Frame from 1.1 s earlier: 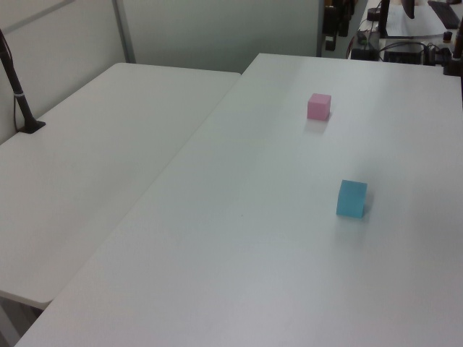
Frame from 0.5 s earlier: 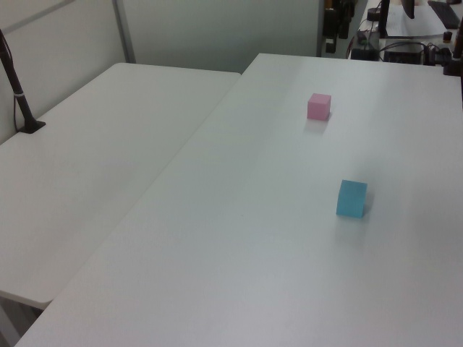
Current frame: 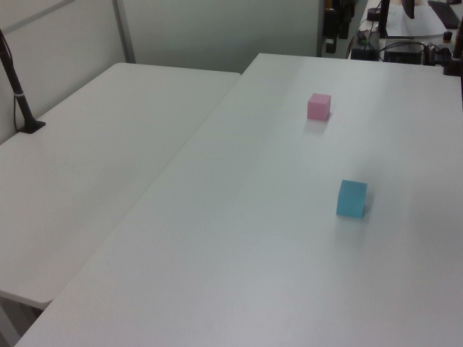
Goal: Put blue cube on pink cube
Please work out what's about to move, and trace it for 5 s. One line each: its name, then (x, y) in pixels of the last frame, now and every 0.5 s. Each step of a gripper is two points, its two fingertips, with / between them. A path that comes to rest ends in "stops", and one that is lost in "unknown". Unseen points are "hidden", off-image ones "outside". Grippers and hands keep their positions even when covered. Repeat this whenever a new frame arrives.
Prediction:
blue cube: (352, 199) (352, 199) (352, 199) (352, 199) (352, 199) (352, 199) (352, 199) (352, 199) (352, 199) (352, 193) (353, 125)
robot gripper: (331, 51)/(343, 36) (330, 53)/(342, 38) (330, 56)/(342, 41) (337, 59)/(348, 44) (354, 67)/(363, 52) (374, 99)/(381, 80) (366, 155)/(373, 130) (353, 194)/(360, 171) (349, 206)/(354, 187) (347, 198)/(353, 181) (349, 130)/(355, 115)

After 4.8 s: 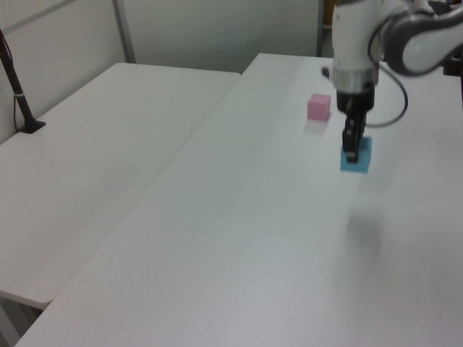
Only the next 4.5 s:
blue cube: (356, 154) (348, 88) (351, 53) (341, 59) (326, 82) (320, 90) stops
robot gripper: (352, 160)/(357, 143) (345, 93)/(351, 79) (348, 57)/(354, 45) (337, 63)/(343, 52) (321, 84)/(327, 75) (315, 92)/(321, 83) (315, 91)/(321, 81) (314, 79)/(322, 68) (321, 59)/(331, 47) (336, 41)/(347, 27)

